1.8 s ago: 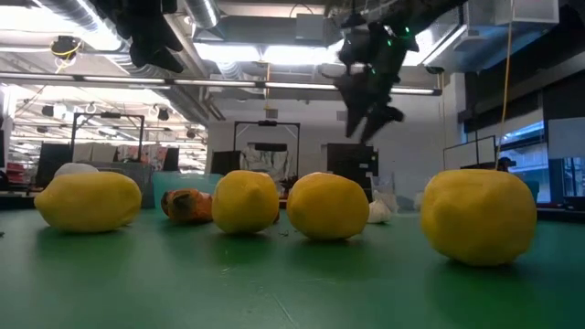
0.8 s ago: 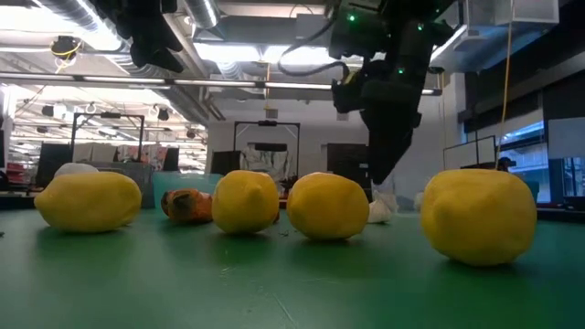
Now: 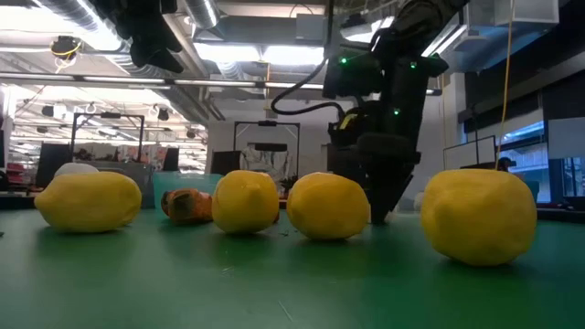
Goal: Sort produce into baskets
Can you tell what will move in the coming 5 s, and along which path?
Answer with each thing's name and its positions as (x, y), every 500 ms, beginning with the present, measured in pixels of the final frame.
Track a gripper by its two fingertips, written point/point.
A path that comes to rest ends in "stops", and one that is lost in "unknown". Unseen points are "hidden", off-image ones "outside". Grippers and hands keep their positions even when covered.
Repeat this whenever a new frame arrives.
small white garlic bulb: (378, 212) (378, 212) hidden (336, 166) (363, 157) (384, 155) (398, 164) (403, 179) (404, 197) (404, 204) (405, 204)
robot's left gripper: (181, 71)/(180, 52) (181, 71)/(180, 52) (181, 71)/(180, 52) (181, 71)/(180, 52) (181, 71)/(180, 51) (181, 73)/(183, 52) (179, 77)/(186, 58) (178, 79)/(188, 62) (176, 81)/(188, 65) (178, 91)/(192, 77) (187, 93)/(199, 78)
robot's right gripper: (376, 224)/(383, 220) (378, 223)/(381, 221) (345, 194)/(350, 196) (334, 171)/(340, 173) (359, 166)/(362, 168) (388, 157)/(393, 158) (398, 174)/(403, 174) (407, 175)/(413, 175) (398, 174)/(404, 174) (394, 171)/(402, 172) (367, 131)/(371, 140)

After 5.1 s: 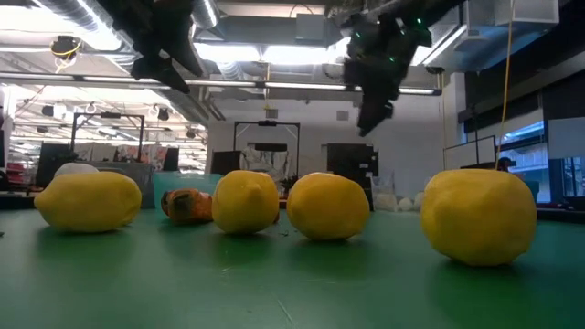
off-white garlic bulb: hidden hidden hidden hidden hidden hidden hidden hidden hidden (335, 144) (369, 136)
robot's left gripper: (189, 92)/(200, 76) (190, 88)/(197, 69) (173, 36)/(170, 7) (152, 21)/outside (146, 45)/(147, 14) (146, 46)/(146, 15) (143, 51)/(144, 20) (139, 56)/(141, 26) stops
robot's right gripper: (359, 126)/(361, 136) (292, 116)/(302, 123) (282, 146)/(301, 151) (321, 163)/(343, 163) (323, 167)/(345, 166) (312, 167)/(349, 174) (309, 208)/(349, 211) (321, 212)/(345, 214) (331, 214)/(337, 215) (331, 176)/(335, 178) (371, 135)/(374, 136)

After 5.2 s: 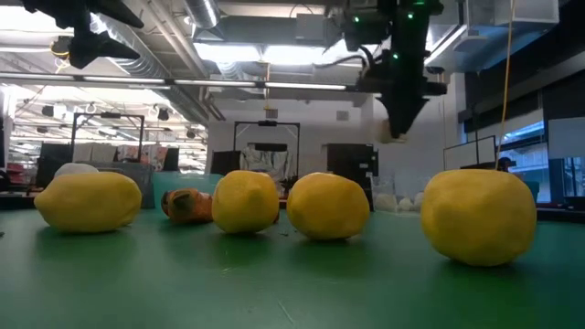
off-white garlic bulb: (390, 132) (389, 164) (387, 196) (387, 202) stops
off-white garlic bulb: hidden hidden hidden hidden hidden hidden hidden hidden (392, 126) (417, 156) (413, 172)
robot's left gripper: (140, 58)/(143, 30) (140, 59)/(144, 32) (140, 61)/(146, 35) (140, 61)/(146, 34) (140, 61)/(146, 33) (138, 63)/(144, 36) (134, 68)/(140, 42) stops
robot's right gripper: (396, 137)/(399, 137) (424, 163)/(428, 162) (401, 168)/(418, 168) (328, 105)/(339, 119) (325, 133)/(341, 146) (304, 194)/(331, 203) (310, 218)/(331, 222) (314, 183)/(327, 189) (378, 134)/(387, 135) (406, 164)/(418, 162) (385, 157)/(403, 162)

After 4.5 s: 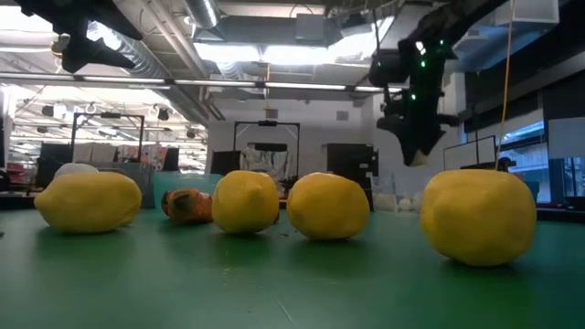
off-white garlic bulb: (417, 156) (413, 172) (408, 188) (405, 201) stops
large white garlic bulb: (78, 186) (78, 186) (78, 186) (78, 186) (78, 186) (78, 186) (85, 179) (133, 142) (220, 91) (303, 84) (363, 107)
robot's left gripper: (135, 68)/(142, 42) (135, 68)/(142, 43) (138, 59)/(131, 18) (125, 115)/(103, 92) (111, 159)/(70, 150) (97, 200)/(61, 198) (97, 199)/(64, 195) (142, 156)/(128, 141) (240, 72)/(248, 52) (306, 91)/(317, 77) (364, 106)/(378, 93)
robot's right gripper: (406, 164)/(418, 162) (385, 157)/(403, 162) (348, 126)/(360, 138) (351, 129)/(364, 140) (351, 131)/(365, 140) (351, 131)/(365, 140) (351, 131)/(365, 140) (349, 131)/(364, 140) (339, 89)/(351, 105) outside/(363, 11) outside/(364, 10)

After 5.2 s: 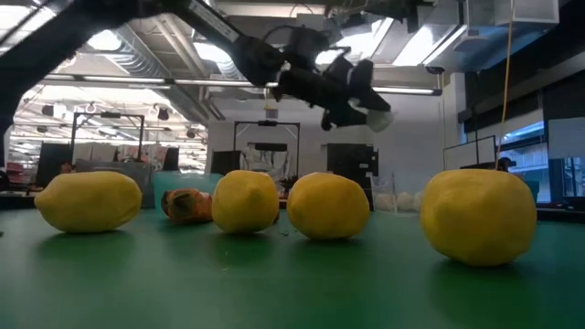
large white garlic bulb: (378, 118) (405, 143) (424, 192) (424, 197) stops
robot's left gripper: (376, 119)/(390, 107) (400, 139)/(414, 130) (387, 141)/(404, 128) (349, 48)/(350, 24) (236, 25)/outside (201, 91)/(212, 65) (153, 154)/(182, 144) (148, 156)/(185, 147) (143, 176)/(183, 172) (146, 189)/(188, 186) (163, 198)/(207, 191)
robot's right gripper: outside/(364, 10) outside/(365, 12) outside/(364, 14) outside/(373, 4) outside/(375, 12) (365, 5)/(369, 27) (357, 20)/(363, 40) (357, 22)/(364, 42) stops

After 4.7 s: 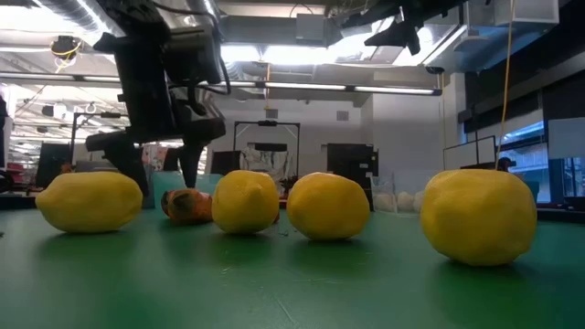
reddish carrot with dark top: (180, 203) (178, 203) (176, 203) (175, 203) (175, 203) (175, 203) (175, 203) hidden (180, 186) (197, 149) (213, 111)
robot's left gripper: (148, 194)/(191, 191) (162, 200)/(206, 193) (163, 199)/(204, 194) (177, 193)/(216, 185) (183, 192)/(221, 183) (183, 192)/(219, 184) (178, 208)/(216, 204) (179, 210)/(207, 207) (182, 212)/(198, 209) (197, 182)/(213, 176) (213, 118)/(225, 113)

